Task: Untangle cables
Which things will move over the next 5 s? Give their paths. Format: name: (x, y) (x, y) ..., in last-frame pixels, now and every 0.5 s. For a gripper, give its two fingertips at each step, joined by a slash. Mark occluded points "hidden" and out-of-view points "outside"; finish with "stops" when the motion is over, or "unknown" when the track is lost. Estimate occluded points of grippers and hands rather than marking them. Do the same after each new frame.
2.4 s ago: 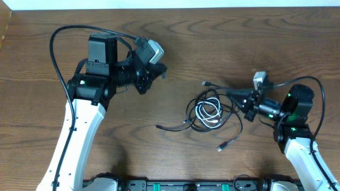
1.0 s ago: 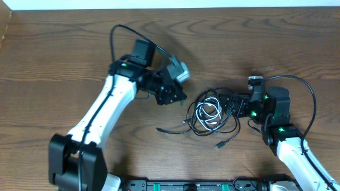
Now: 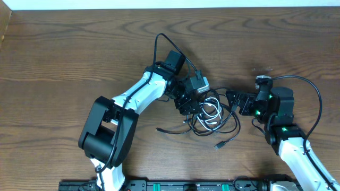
black cable: (210, 116) (210, 116) (214, 120) (215, 121) (212, 118) (195, 106) (183, 97) (178, 94) stops
white cable: (209, 112) (210, 112) (215, 115) (216, 116) (213, 114) (195, 103) (183, 96) stops
robot's left gripper: (197, 95)/(201, 112) (193, 100)/(199, 116) (202, 105)/(206, 123) (203, 106)/(207, 124) (205, 115)/(205, 116) (202, 101)/(202, 102) (177, 67)/(178, 68) (185, 46)/(186, 47) (180, 62)/(180, 63) (177, 74)/(180, 78) (177, 80)/(180, 83)
robot's right gripper: (227, 92)/(247, 94) (227, 92)/(247, 94) (227, 92)/(247, 94) (227, 92)/(247, 94) (227, 92)/(246, 94) (226, 93)/(245, 94) (216, 94)/(231, 86) (214, 98)/(226, 88) (214, 101)/(226, 91) (203, 105)/(214, 95) (197, 105)/(208, 94)

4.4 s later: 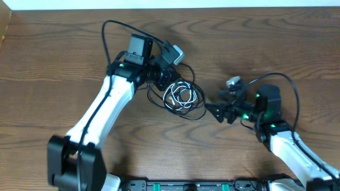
black cable: (178, 94) (178, 94) (178, 94) (176, 96) (174, 98) (174, 98) (180, 93) (185, 89) (203, 94) (220, 100) (229, 103)
white cable: (181, 95) (181, 95) (181, 95) (178, 97) (175, 97) (175, 96) (183, 93) (190, 90) (208, 98) (225, 106) (234, 110)
robot's left gripper: (177, 72)/(180, 76) (177, 79)/(180, 82) (173, 78)/(184, 88) (172, 77)/(185, 90) (172, 77)/(185, 90) (165, 75)/(179, 88) (164, 75)/(178, 88) (171, 77)/(182, 90) (179, 80)/(188, 93) (188, 86)/(194, 102) (183, 85)/(189, 101)
robot's right gripper: (206, 105)/(217, 94) (198, 105)/(209, 94) (193, 106)/(204, 95) (193, 103)/(197, 100) (191, 104)/(202, 97) (183, 108)/(197, 98) (190, 102)/(190, 102) (206, 80)/(206, 80) (224, 73)/(224, 73) (230, 89)/(238, 87) (241, 114)/(263, 113)

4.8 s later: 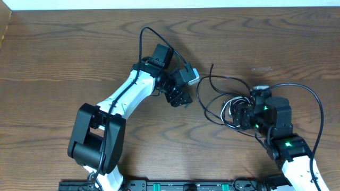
black cable: (230, 103) (228, 103) (225, 103) (224, 96) (223, 91) (223, 91) (222, 92) (215, 98) (223, 78) (226, 72) (221, 81)
white cable: (235, 110) (233, 110) (231, 109) (227, 101) (224, 95) (224, 95) (223, 96) (219, 103) (227, 83) (229, 74) (224, 81)
robot's left gripper: (186, 86)/(191, 101) (183, 84)/(189, 100) (182, 84)/(188, 100) (182, 84)/(188, 100) (182, 84)/(188, 100) (182, 84)/(188, 100) (183, 83)/(189, 100) (183, 83)/(189, 99) (183, 83)/(189, 99) (186, 83)/(192, 100) (185, 65)/(191, 86)
robot's right gripper: (232, 106)/(253, 105) (242, 110)/(263, 108) (246, 108)/(247, 108) (239, 83)/(239, 83) (238, 77)/(238, 77) (223, 97)/(242, 90) (224, 102)/(239, 95) (230, 99)/(230, 99) (240, 68)/(240, 68) (241, 71)/(241, 71) (236, 73)/(236, 73)

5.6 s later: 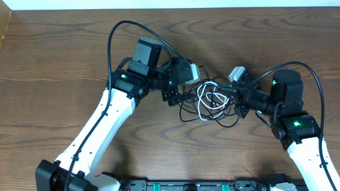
black cable: (210, 101) (209, 102) (209, 102) (207, 101) (205, 99) (202, 97) (197, 97) (196, 90) (198, 88) (201, 90) (204, 92)
white cable: (212, 100) (211, 102) (211, 103) (209, 103) (207, 102) (205, 100) (200, 99) (199, 93) (202, 91) (205, 94) (208, 96)
robot's left gripper: (194, 72)/(197, 96) (204, 80)/(206, 105) (204, 82)/(206, 107) (204, 85)/(205, 105) (203, 94)/(203, 96) (203, 96)/(203, 98) (193, 90)/(193, 91) (195, 83)/(195, 84) (199, 85)/(199, 86) (201, 87)/(201, 88) (204, 90)/(204, 91)
robot's right gripper: (219, 88)/(219, 88) (217, 90)/(217, 90) (217, 89)/(217, 89) (217, 89)/(217, 89) (217, 89)/(217, 89) (220, 89)/(243, 70) (213, 86)/(233, 77) (215, 81)/(225, 93) (219, 80)/(223, 93) (223, 79)/(225, 89) (222, 80)/(224, 88)

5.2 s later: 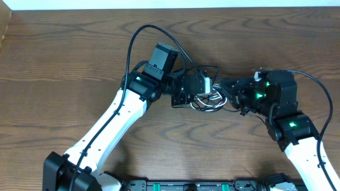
black cable: (205, 93) (202, 96) (196, 98) (198, 100) (199, 103) stops
white cable: (209, 97) (203, 101) (190, 97) (191, 97) (192, 97) (191, 96) stops
robot's left gripper: (206, 91)/(206, 92) (197, 91)/(197, 92) (172, 78)/(172, 80) (175, 79)/(176, 80) (191, 76)/(192, 77) (187, 72)/(187, 73) (172, 70)/(181, 87) (169, 71)/(180, 90) (169, 68)/(181, 91) (173, 68)/(181, 92) (177, 80)/(178, 94)
robot's right gripper: (220, 83)/(221, 87) (220, 85)/(220, 85) (229, 81)/(229, 81) (241, 89)/(247, 102) (237, 86)/(252, 105) (217, 88)/(236, 95) (199, 85)/(218, 85) (198, 85)/(209, 85) (201, 88)/(201, 88) (200, 88)/(200, 88) (198, 90)/(198, 90)

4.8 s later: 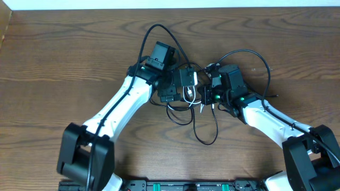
black cable: (199, 103) (197, 104) (207, 86) (189, 86) (217, 93) (221, 96) (218, 95) (217, 95) (216, 94) stops
white cable: (190, 97) (188, 99) (173, 73) (118, 67) (164, 86) (177, 91) stops
robot's left gripper: (177, 69)/(179, 94) (175, 85)/(175, 86) (124, 49)/(125, 50) (68, 45)/(70, 45) (62, 46)/(63, 46) (60, 51)/(61, 51) (97, 62)/(98, 63) (134, 75)/(135, 76) (137, 78)/(138, 78) (142, 79)/(142, 80) (142, 79)/(142, 80)
robot's right gripper: (198, 89)/(198, 89) (199, 89)/(199, 89) (220, 84)/(220, 84) (234, 83)/(234, 83) (267, 97)/(267, 97) (289, 107)/(290, 108) (256, 78)/(272, 89) (238, 72)/(250, 73) (251, 46)/(267, 47) (251, 62)/(264, 76) (215, 82)/(228, 94)

